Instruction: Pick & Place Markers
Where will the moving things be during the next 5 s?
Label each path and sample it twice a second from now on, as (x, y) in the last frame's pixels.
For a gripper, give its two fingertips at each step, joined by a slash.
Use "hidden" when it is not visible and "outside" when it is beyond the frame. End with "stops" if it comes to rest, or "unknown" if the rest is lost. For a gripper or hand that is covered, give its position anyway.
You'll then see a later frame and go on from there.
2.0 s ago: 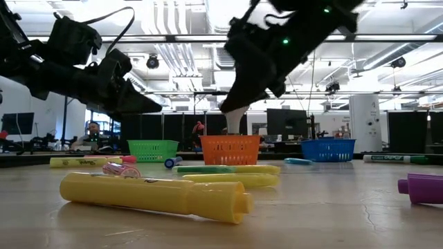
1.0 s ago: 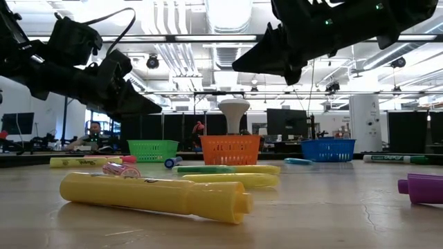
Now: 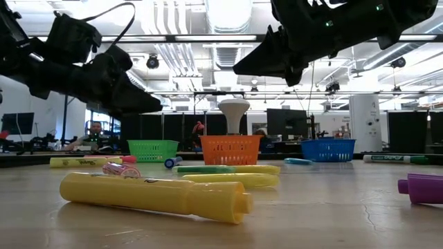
red marker: (121, 171) (121, 171) (121, 171) (121, 171) (121, 171) (121, 171) (121, 171) (126, 171) (119, 170) (131, 142) (162, 75)
robot's left gripper: (159, 109)/(158, 104) (138, 123)/(132, 119) (103, 133)/(92, 129) (53, 129)/(37, 126) (57, 138)/(40, 141) (101, 134)/(86, 138) (120, 140)/(105, 145) (117, 168)/(100, 175) (97, 178)/(82, 183) (99, 166)/(93, 168) (158, 78)/(156, 75)
robot's right gripper: (234, 71)/(234, 71) (235, 74)/(235, 74) (235, 74)/(235, 74) (235, 75)/(235, 75) (235, 75)/(235, 75) (235, 75)/(235, 75) (235, 76)/(235, 76) (235, 76)/(235, 76) (237, 79)/(237, 79) (239, 86)/(239, 86) (227, 82)/(227, 82)

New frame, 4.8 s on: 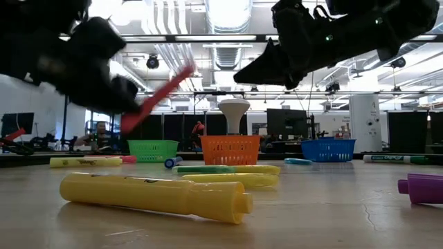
red marker: (157, 100) (170, 39) (173, 26) (181, 24) (243, 58) (302, 109) hidden hidden hidden hidden hidden
robot's left gripper: (143, 115)/(140, 114) (167, 54)/(165, 51) (170, 48)/(169, 45) (169, 50)/(167, 47) (169, 64)/(165, 58) (169, 65)/(165, 59) (171, 64)/(167, 59) (172, 77)/(172, 73) (155, 91)/(155, 91) (126, 104)/(126, 104) (110, 139)/(112, 140)
robot's right gripper: (233, 79)/(233, 79) (215, 70)/(218, 72) (179, 16)/(185, 28) (165, 23)/(167, 26) (233, 50)/(235, 51) (299, 116)/(301, 115) (312, 140)/(316, 138) (318, 136)/(325, 134) (310, 113)/(310, 113) (299, 79)/(299, 79) (295, 78)/(295, 78)

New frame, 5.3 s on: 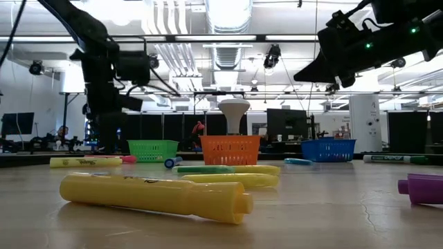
pink highlighter: hidden hidden (135, 121) (143, 131) (152, 143) hidden hidden hidden hidden hidden hidden
robot's left gripper: (105, 148)/(108, 150) (102, 161)/(103, 163) (133, 126)/(133, 126) (167, 119)/(167, 119) (159, 134)/(162, 135) (163, 102)/(163, 102) (157, 89)/(157, 89) (155, 89)/(155, 89) (155, 90)/(155, 90) (155, 93)/(155, 93) (155, 85)/(152, 81)
robot's right gripper: (294, 79)/(294, 79) (294, 79)/(294, 79) (294, 79)/(294, 79) (294, 81)/(294, 81) (294, 81)/(294, 81) (294, 81)/(294, 81) (289, 69)/(289, 70) (286, 104)/(288, 108) (263, 163)/(267, 161) (267, 171)/(268, 171) (255, 96)/(255, 96)

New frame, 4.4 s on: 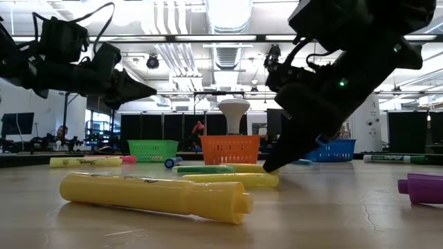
slim yellow highlighter: (249, 168) (249, 169) (250, 169) (250, 169) (248, 169) (222, 105) (204, 97) (185, 88) (166, 80) (167, 81) (172, 88)
robot's left gripper: (155, 93)/(155, 93) (155, 87)/(153, 83) (154, 76)/(150, 71) (155, 76)/(150, 71) (155, 76)/(151, 72) (156, 76)/(151, 72) (157, 78)/(153, 74) (157, 84)/(153, 79) (158, 81)/(154, 76) (157, 78)/(156, 77) (162, 84)/(161, 83)
robot's right gripper: (267, 171)/(268, 171) (260, 110)/(260, 110) (235, 93)/(236, 93) (264, 155)/(268, 155) (256, 173)/(257, 173) (225, 109)/(226, 108) (187, 87)/(189, 86) (177, 85)/(179, 84) (174, 83)/(176, 82) (174, 83)/(176, 83) (185, 88)/(192, 85)

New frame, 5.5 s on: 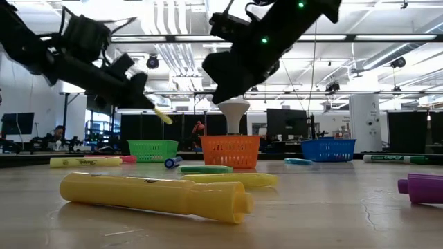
slim yellow highlighter: (159, 113) (148, 137) hidden hidden hidden hidden hidden hidden hidden hidden hidden
robot's left gripper: (151, 106)/(152, 106) (147, 123)/(150, 123) (149, 117)/(151, 117) (156, 102)/(156, 102) (150, 105)/(150, 105) (150, 104)/(150, 104) (150, 104)/(150, 104) (150, 106)/(150, 106) (150, 121)/(150, 120) (144, 123)/(139, 115) (147, 137)/(142, 131)
robot's right gripper: (216, 102)/(221, 98) (218, 104)/(223, 102) (219, 104)/(223, 102) (204, 103)/(207, 102) (213, 119)/(214, 119) (224, 125)/(229, 125) (222, 147)/(231, 145) (221, 170)/(226, 168) (221, 157)/(221, 157) (217, 135)/(217, 135) (218, 158)/(221, 156)

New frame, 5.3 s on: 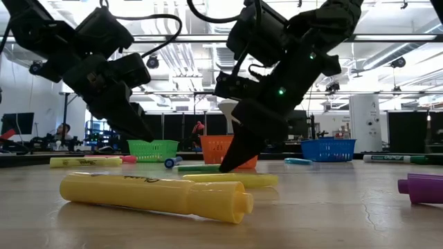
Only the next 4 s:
green highlighter: (202, 168) (178, 143) (167, 122) (168, 123) (167, 113) (158, 114) hidden hidden hidden
robot's left gripper: (148, 139)/(143, 133) (149, 135)/(146, 126) (149, 128)/(144, 118) (153, 121)/(153, 119) (155, 108)/(155, 107) (153, 110)/(154, 109) (145, 135)/(147, 134) (149, 112)/(152, 112) (151, 81)/(151, 81)
robot's right gripper: (223, 173)/(224, 171) (199, 146)/(200, 145) (183, 126)/(184, 125) (183, 125)/(184, 125) (216, 127)/(219, 123) (251, 143)/(251, 140) (254, 144)/(254, 143) (251, 146)/(251, 144) (237, 151)/(238, 151)

